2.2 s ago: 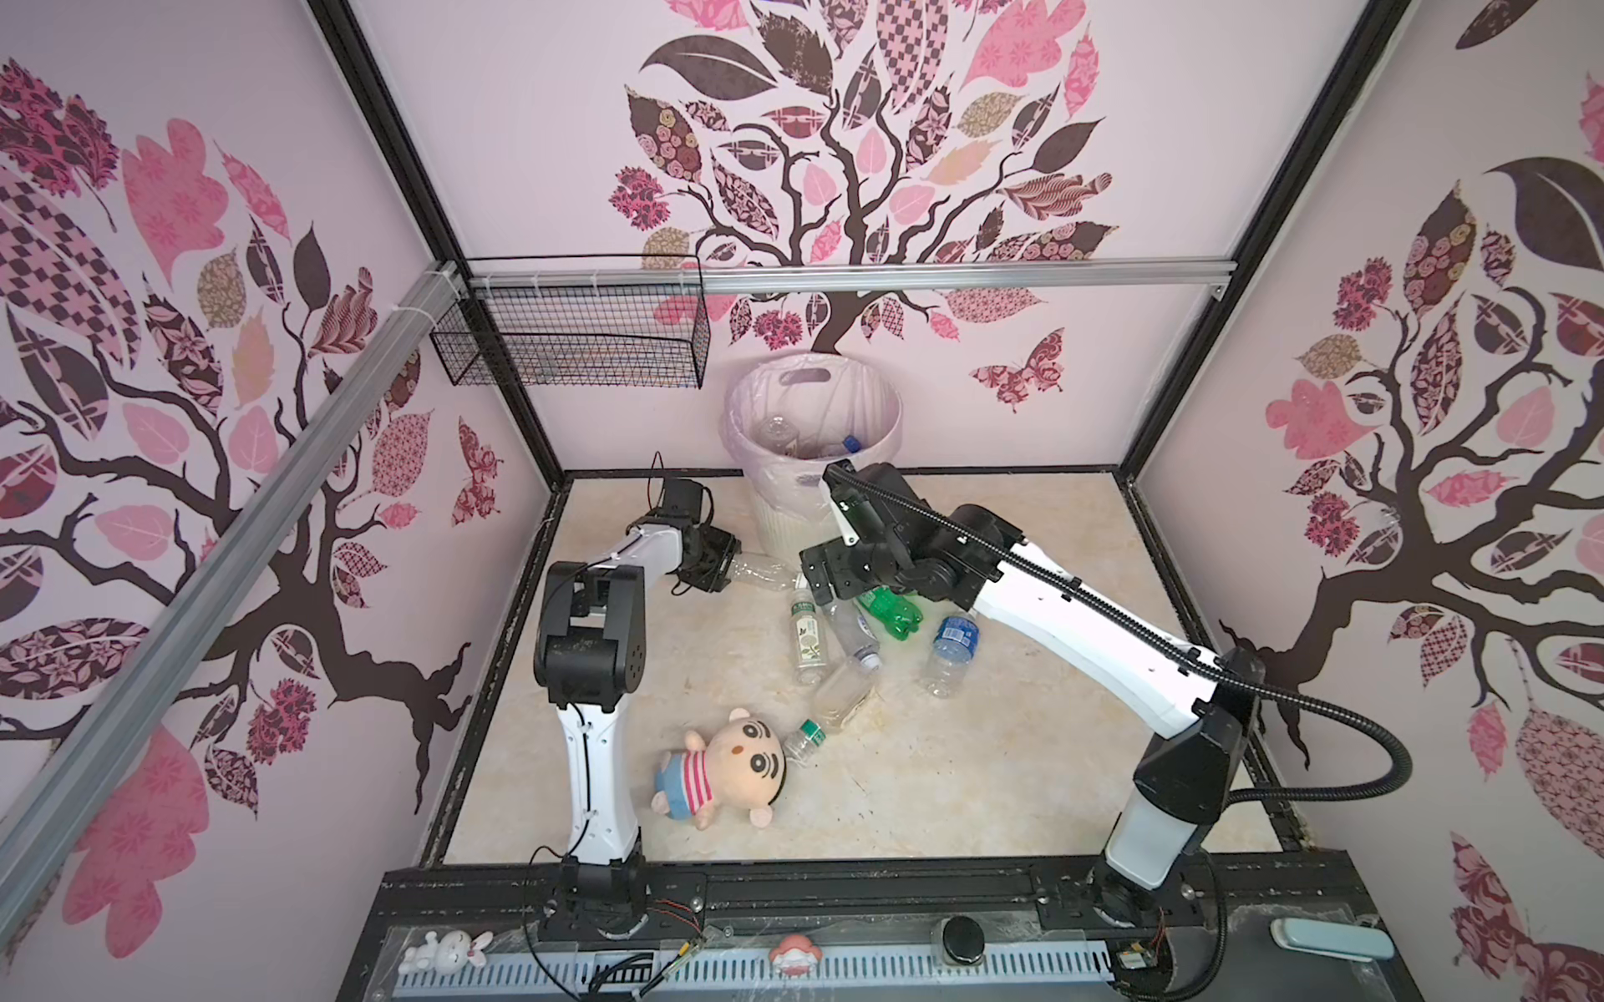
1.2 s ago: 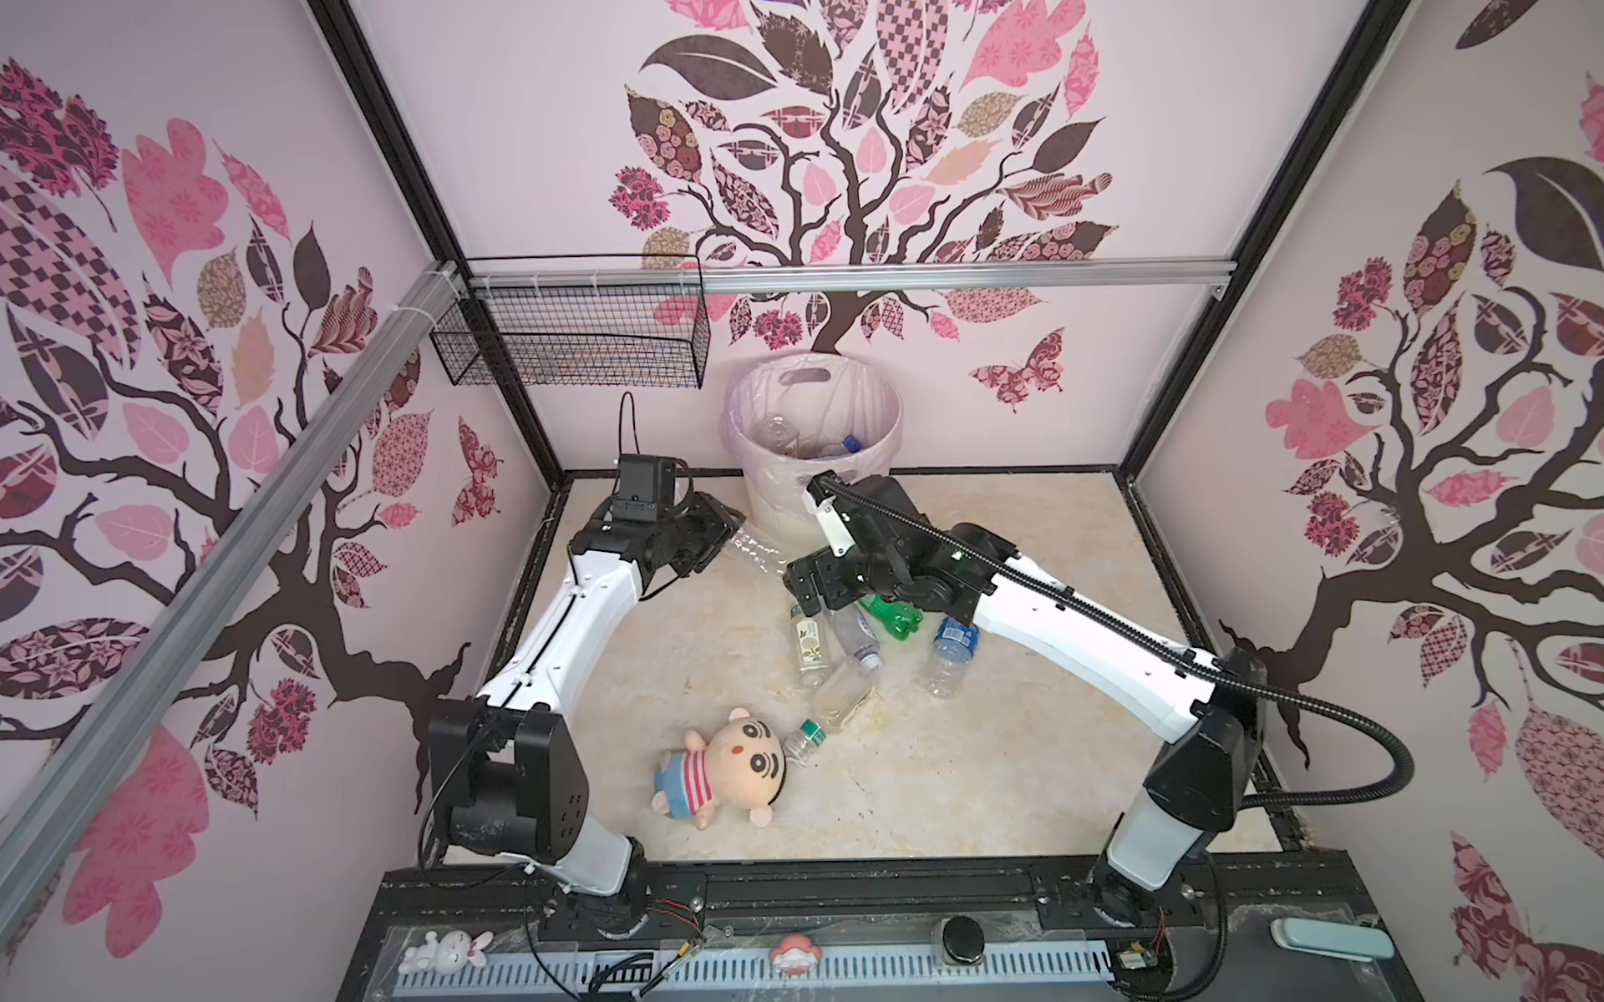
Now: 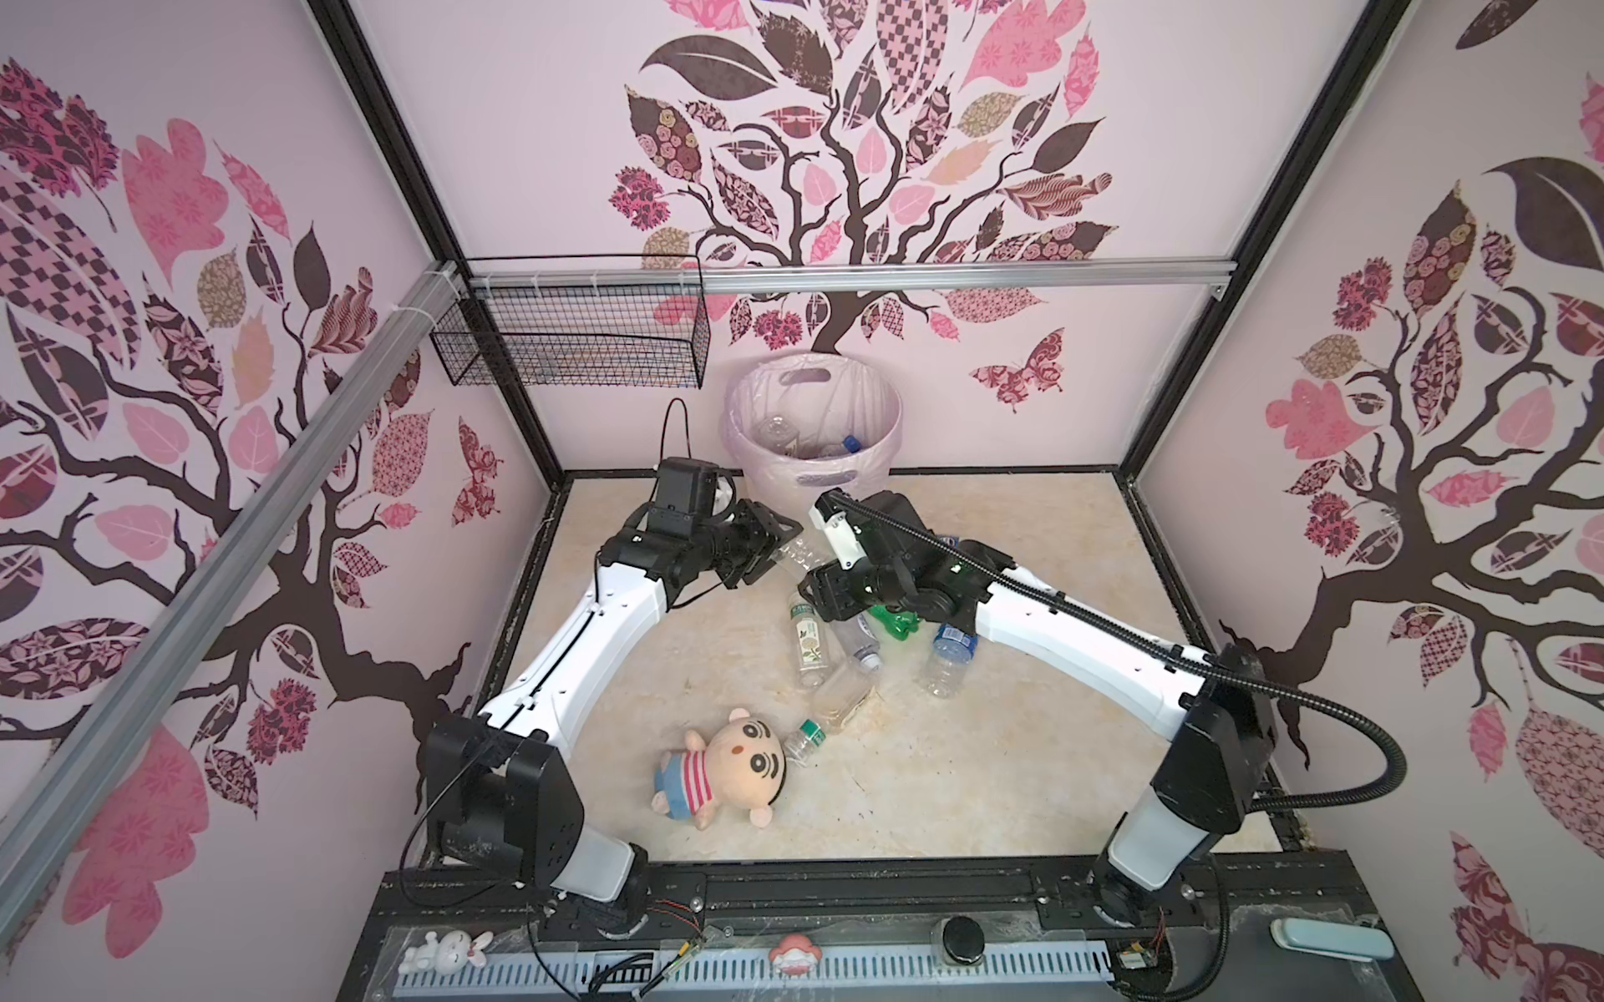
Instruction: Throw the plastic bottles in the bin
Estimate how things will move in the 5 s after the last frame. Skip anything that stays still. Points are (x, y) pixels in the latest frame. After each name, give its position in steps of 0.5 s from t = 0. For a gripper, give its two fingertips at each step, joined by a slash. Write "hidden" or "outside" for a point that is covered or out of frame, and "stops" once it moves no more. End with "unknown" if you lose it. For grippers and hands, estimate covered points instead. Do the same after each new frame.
clear unlabeled bottle: (802, 549) (805, 546) (823, 478) (943, 243) (879, 345) (812, 439) stops
robot's left gripper: (784, 552)/(801, 529) (780, 554)/(805, 519) (757, 476)/(788, 418) (788, 443)/(823, 384) (766, 453)/(803, 394) (757, 477)/(794, 419) (766, 501)/(804, 445) (784, 524)/(824, 472) (819, 575)/(860, 525) (838, 595)/(879, 547) (845, 597)/(885, 550)
robot's right gripper: (800, 590)/(836, 572) (807, 587)/(837, 573) (819, 523)/(850, 513) (919, 286)/(958, 286) (842, 319)/(894, 320) (842, 342)/(911, 344) (862, 368)/(932, 370) (912, 466)/(982, 467) (939, 593)/(1005, 597) (940, 642)/(1004, 654) (925, 658)/(982, 675)

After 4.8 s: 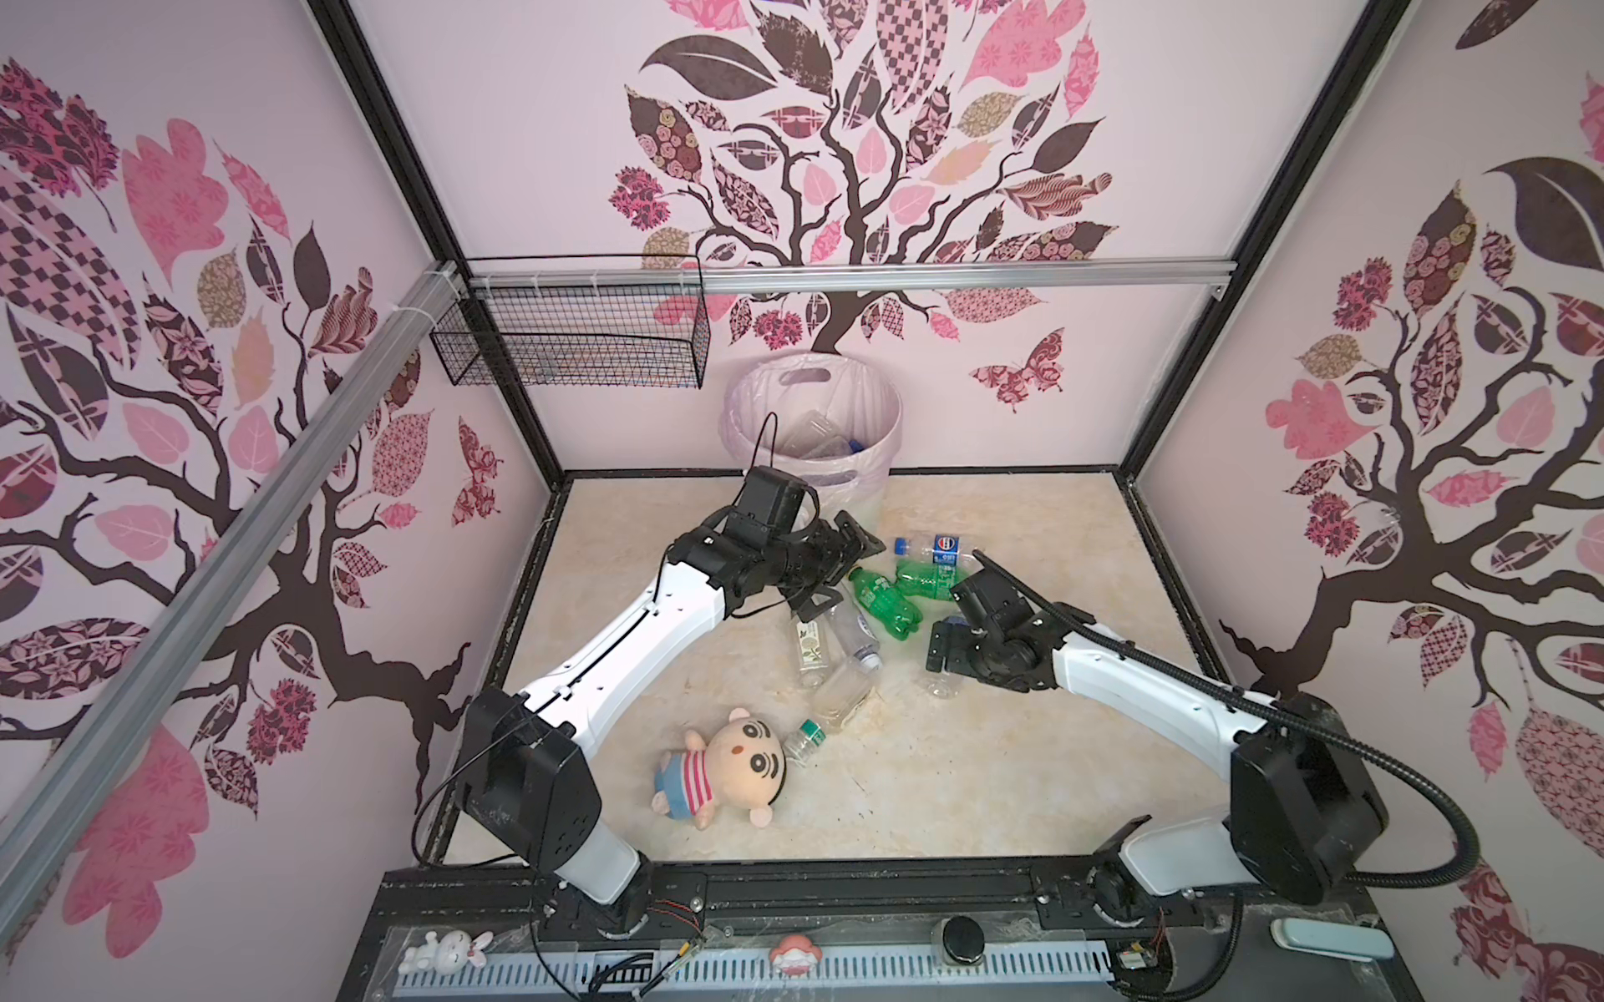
blue-label water bottle: (950, 651) (950, 651) (950, 651) (952, 641) (944, 589) (929, 562) (913, 540) (896, 541) (887, 544) (887, 544) (865, 545)
robot's left gripper: (843, 596)/(883, 548) (843, 603)/(884, 556) (842, 606)/(883, 559) (842, 606)/(882, 558) (821, 582)/(860, 534) (837, 557)/(875, 512) (864, 552)/(901, 512) (871, 542)/(901, 508) (874, 538)/(900, 508) (875, 535)/(898, 508) (861, 542)/(884, 515)
robot's right gripper: (933, 654)/(993, 669) (918, 667)/(965, 681) (922, 678)/(958, 689) (931, 678)/(967, 686) (924, 623)/(960, 629) (914, 587)/(950, 591) (890, 586)/(924, 588) (874, 590)/(906, 590) (866, 593)/(897, 592) stops

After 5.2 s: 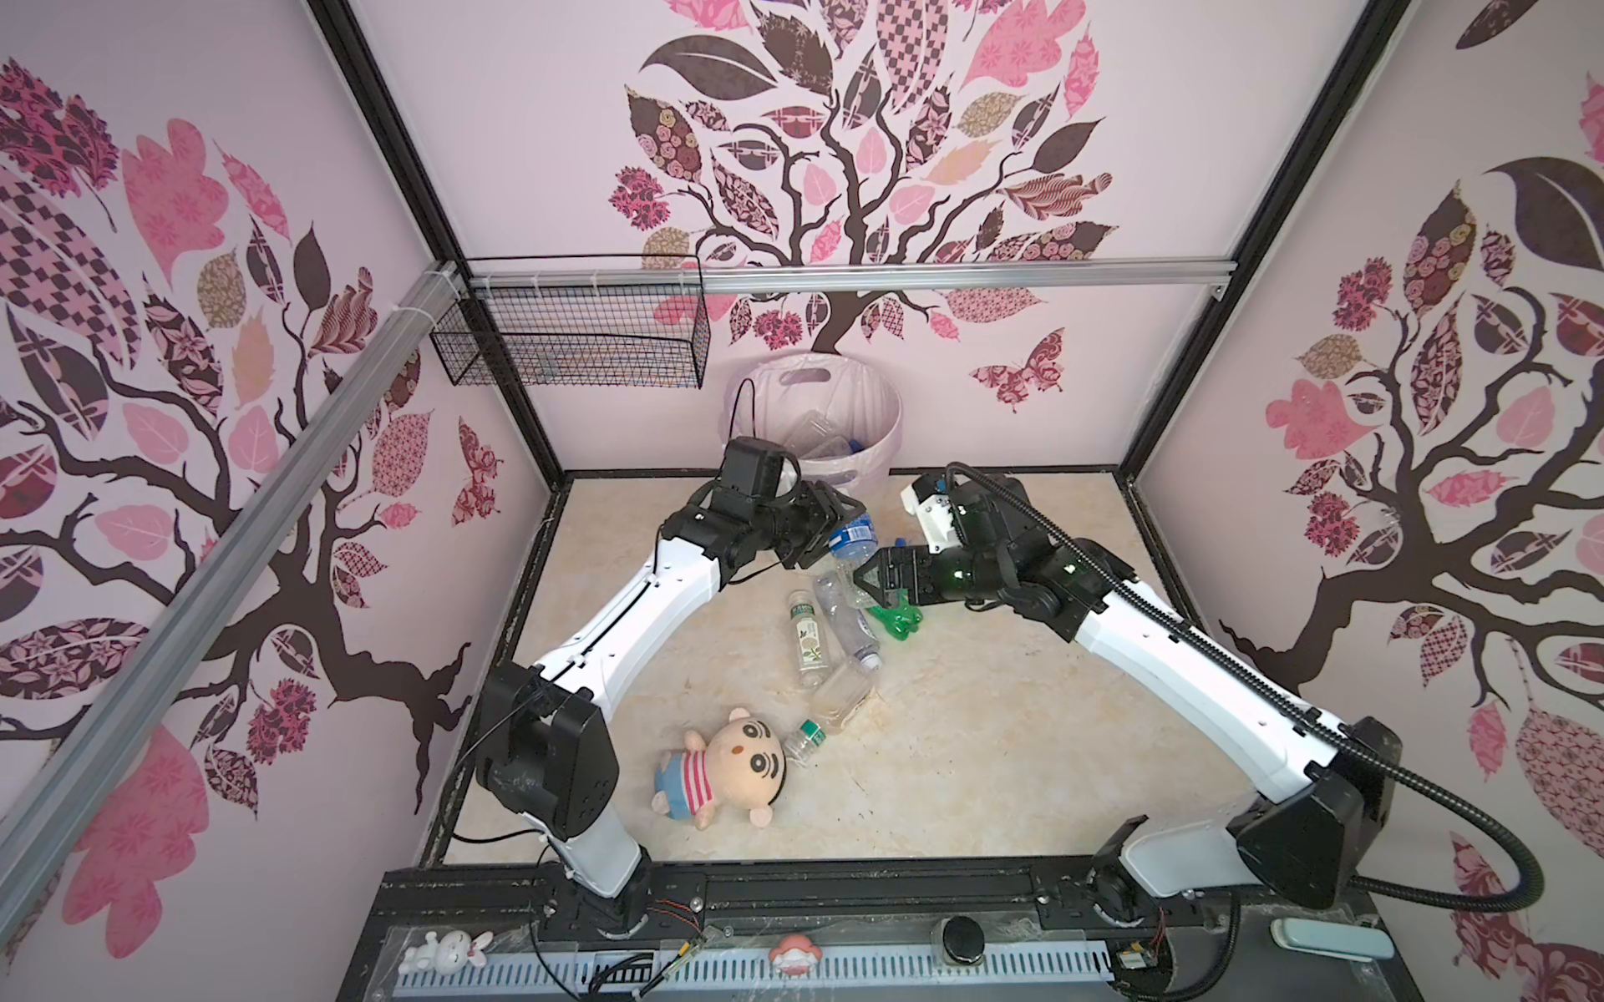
blue-label water bottle: (855, 546) (833, 510) (810, 419) (787, 329) (801, 355) (818, 437) (817, 451) stops
robot's left gripper: (840, 538)/(862, 510) (813, 493)/(834, 463) (798, 361)/(820, 331) (755, 273)/(786, 249) (762, 303)/(797, 278) (759, 336)/(810, 301) (760, 361)/(811, 327) (732, 427)/(785, 392) (730, 572)/(780, 537) (769, 653)/(823, 629) (778, 663)/(826, 648)
robot's right gripper: (854, 578)/(906, 574) (867, 524)/(923, 511) (875, 456)/(941, 422) (878, 439)/(946, 405) (878, 442)/(947, 409) (877, 444)/(945, 414) (876, 447)/(944, 421) (872, 471)/(939, 455) (852, 547)/(916, 527) (853, 576)/(917, 557) (869, 579)/(935, 560)

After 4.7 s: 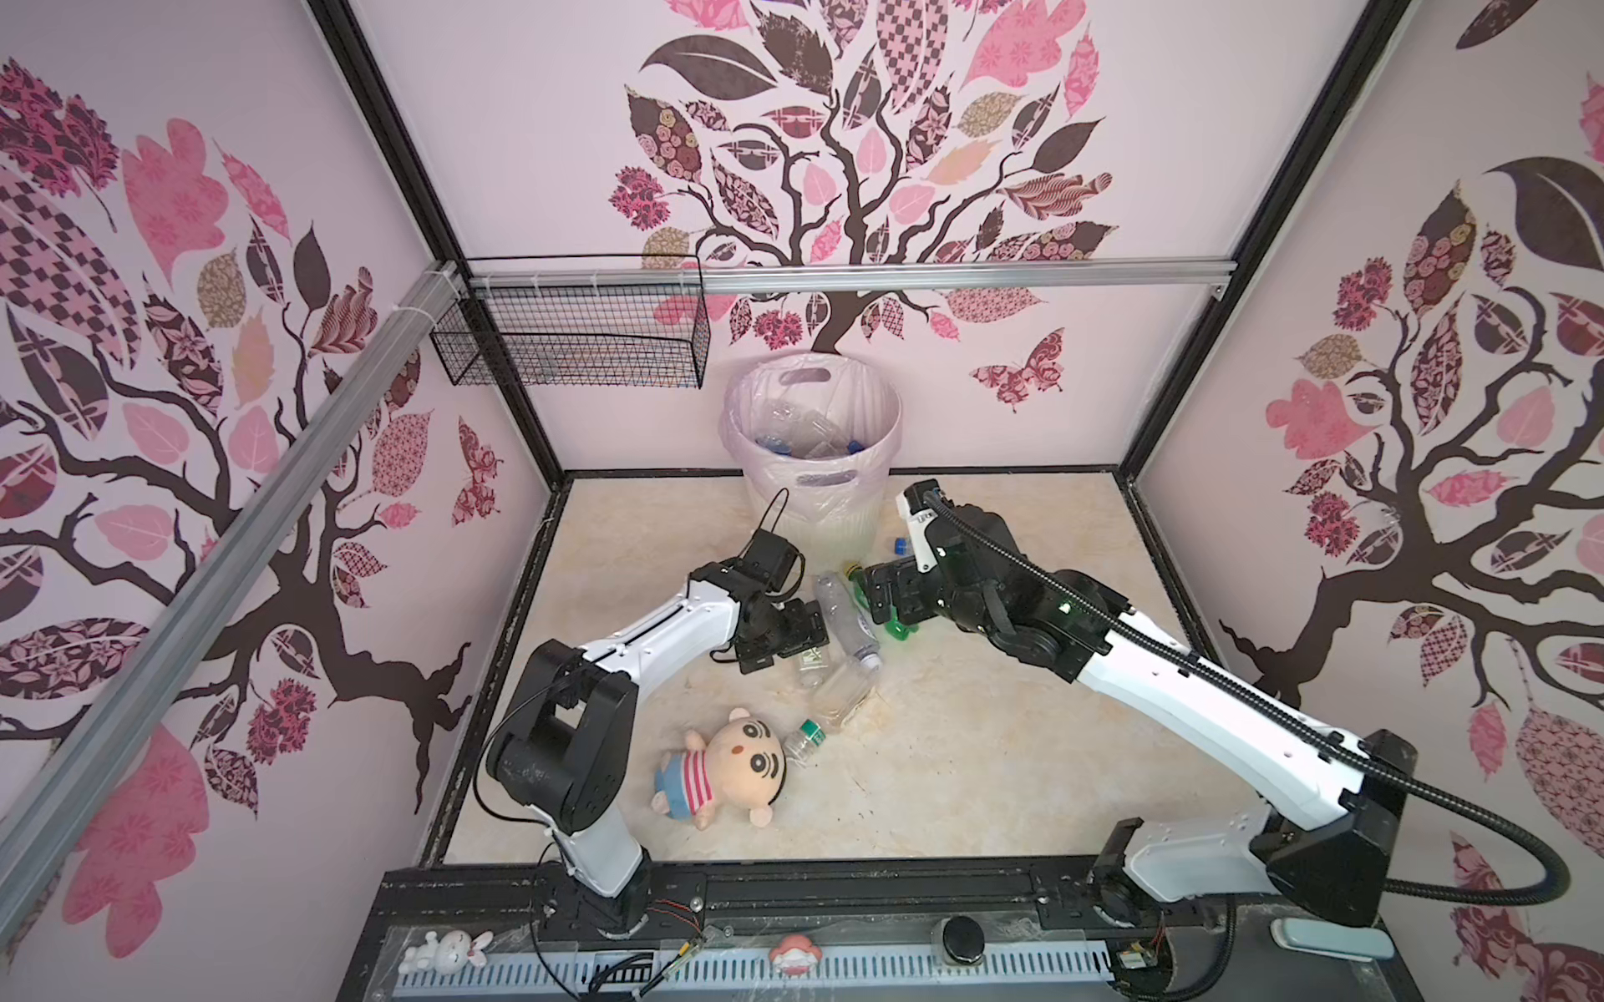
white-and-green-label tea bottle: (807, 634) (803, 636) (800, 637) (796, 639) (793, 641) (787, 643) (786, 618) (808, 574) (856, 558) (880, 559) (882, 559)
robot's left gripper: (774, 661)/(826, 641) (781, 661)/(828, 648) (788, 661)/(821, 653) (785, 660)/(817, 654) (780, 659)/(816, 654) (769, 665)/(803, 662) (770, 647)/(802, 645) (797, 611)/(829, 610) (861, 595)/(892, 602) (874, 597)/(906, 606) (873, 596)/(906, 605)
robot's right gripper: (858, 577)/(923, 558) (869, 581)/(935, 561) (869, 582)/(935, 561) (870, 581)/(936, 561) (873, 579)/(938, 561) (873, 582)/(938, 566) (886, 577)/(949, 570) (880, 528)/(934, 541) (869, 516)/(914, 532) (872, 518)/(908, 532) (878, 519)/(898, 527)

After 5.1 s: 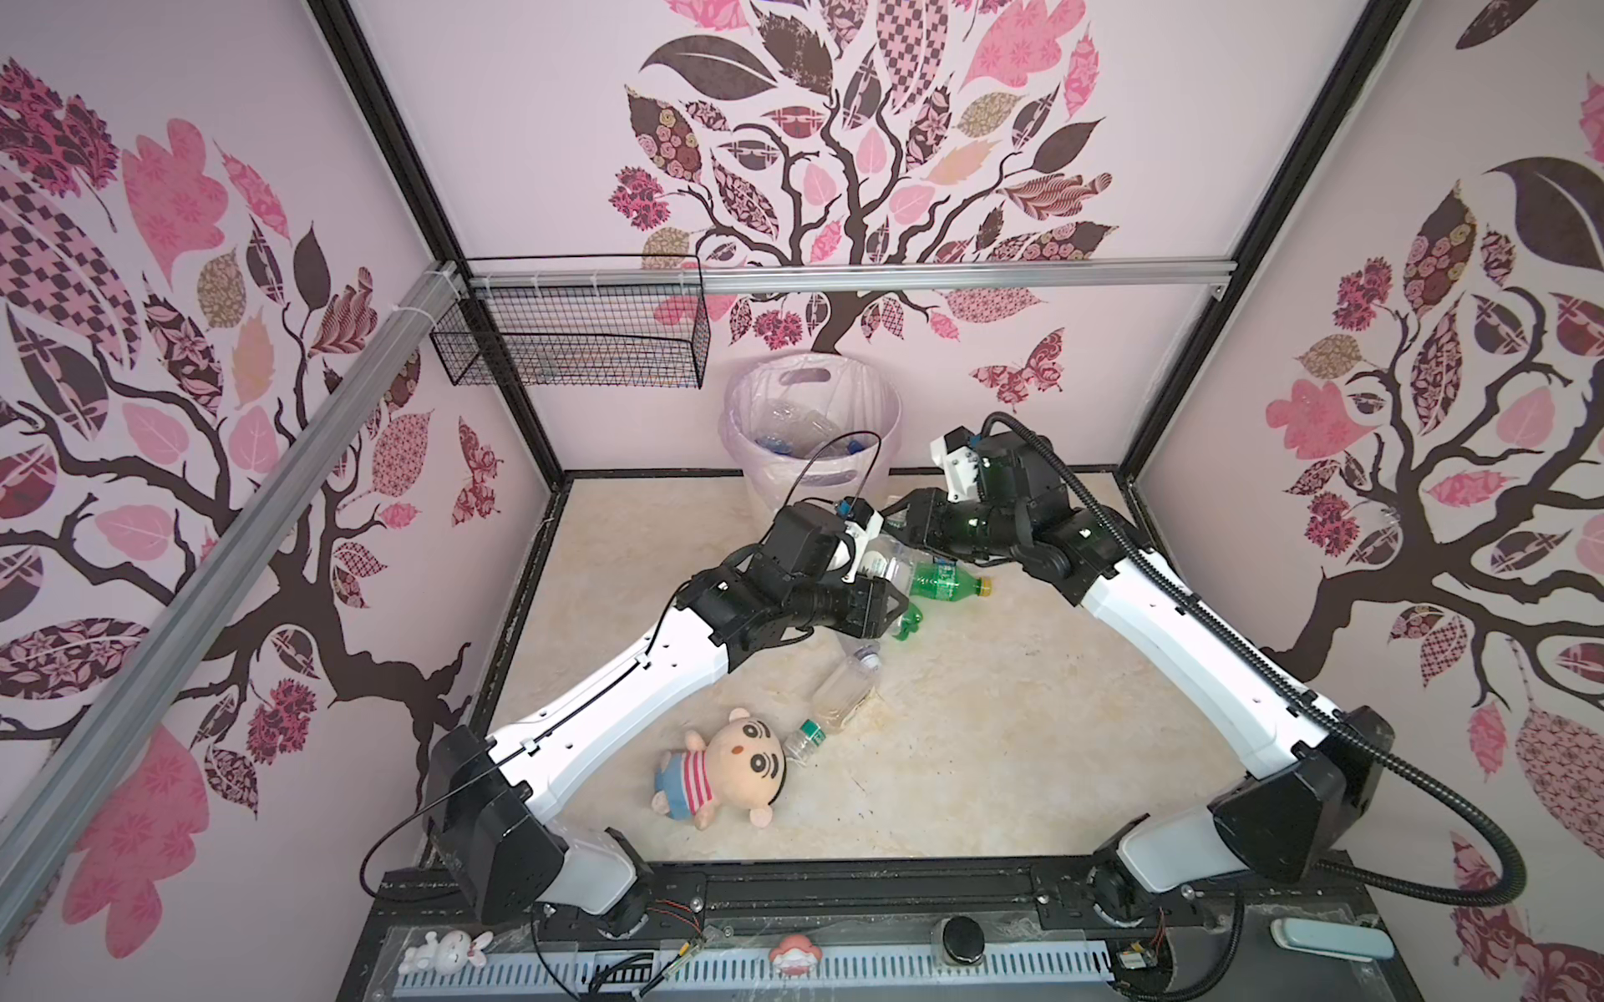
white-and-green-label tea bottle: (882, 559) (882, 559) (890, 536) (895, 456) (899, 376) (923, 284) (857, 418) (819, 438) (805, 427) stops
robot's left gripper: (873, 595)/(906, 605) (863, 586)/(909, 599) (849, 562)/(908, 578) (808, 503)/(880, 519) (794, 449)/(872, 465) (782, 425)/(861, 433) (764, 427)/(842, 430) (763, 436)/(840, 437) (759, 445)/(836, 441) (763, 488)/(835, 477) (775, 579)/(841, 571)
robot's right gripper: (878, 518)/(898, 527) (879, 515)/(899, 524) (888, 494)/(908, 502) (916, 387)/(939, 394) (916, 330)/(942, 330) (938, 241)/(969, 239) (867, 300)/(911, 301) (864, 308)/(917, 310) (869, 299)/(936, 303) (909, 343)/(979, 346) (934, 457)/(1000, 459)

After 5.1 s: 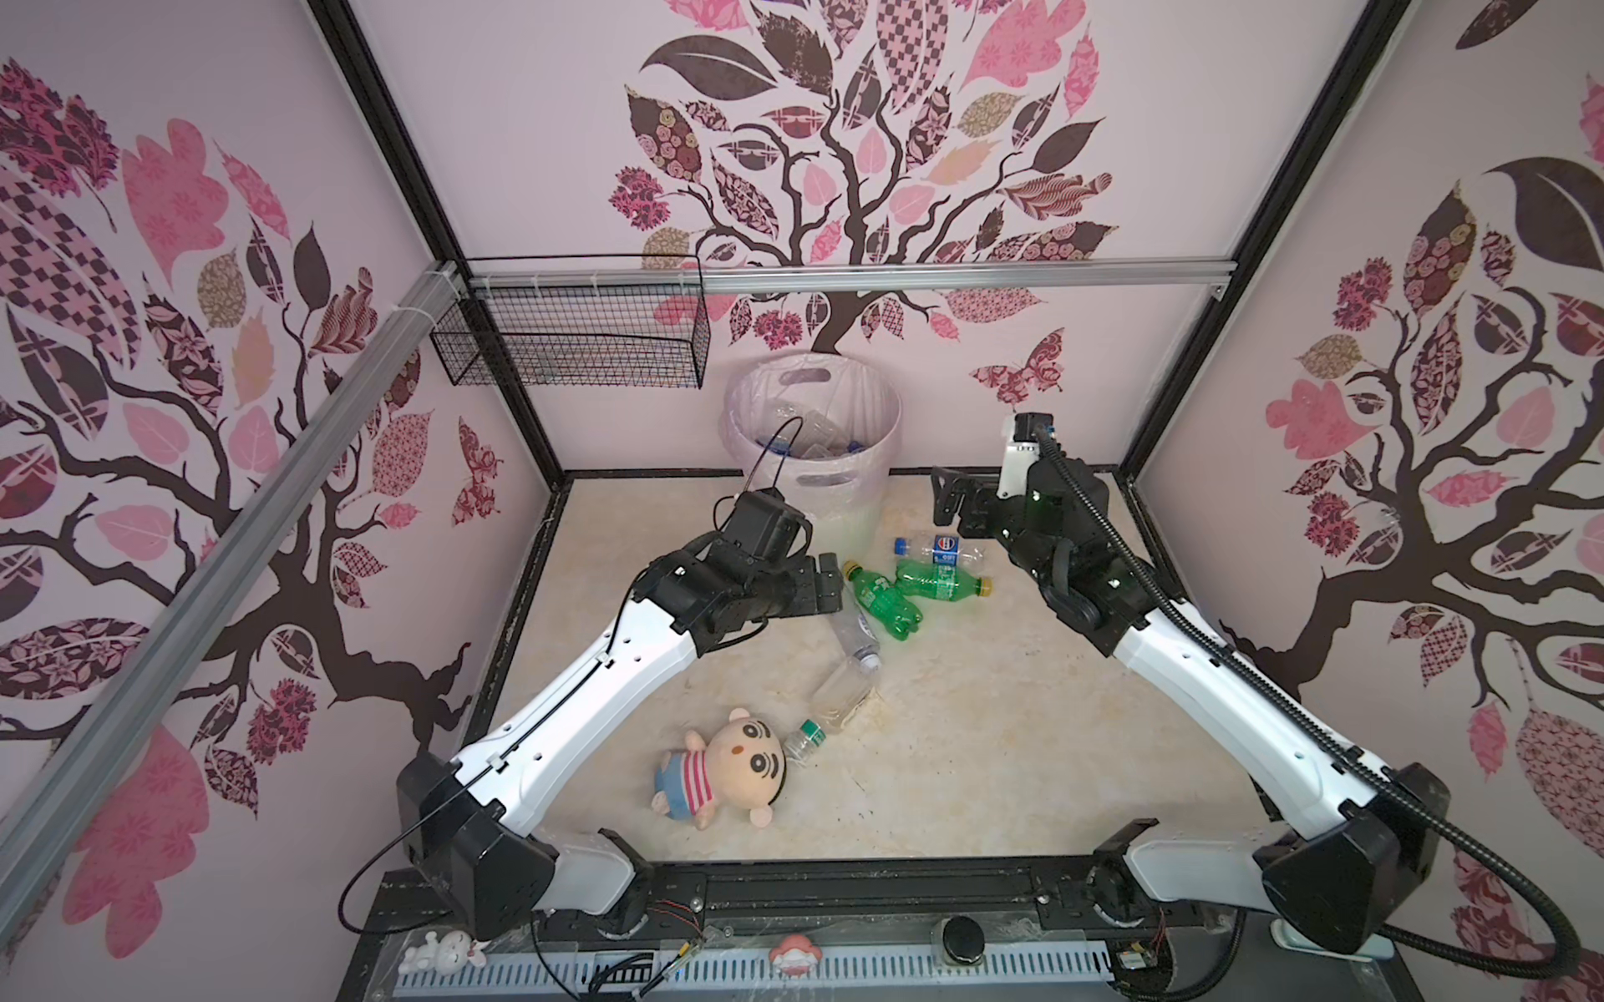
robot's left gripper: (776, 590)/(841, 583) (788, 663)/(853, 663) (785, 687)/(849, 691) (776, 700)/(840, 705) (776, 703)/(840, 708) (773, 706)/(837, 711) (772, 707)/(835, 713) (768, 709)/(832, 714) stops
robot's right gripper: (934, 472)/(1000, 474) (936, 570)/(993, 578) (898, 663)/(947, 683) (859, 675)/(901, 703) (847, 684)/(883, 711) (842, 680)/(873, 707) (835, 669)/(864, 696) (824, 672)/(856, 698) (819, 671)/(848, 693) (820, 670)/(849, 689) (821, 650)/(852, 668)

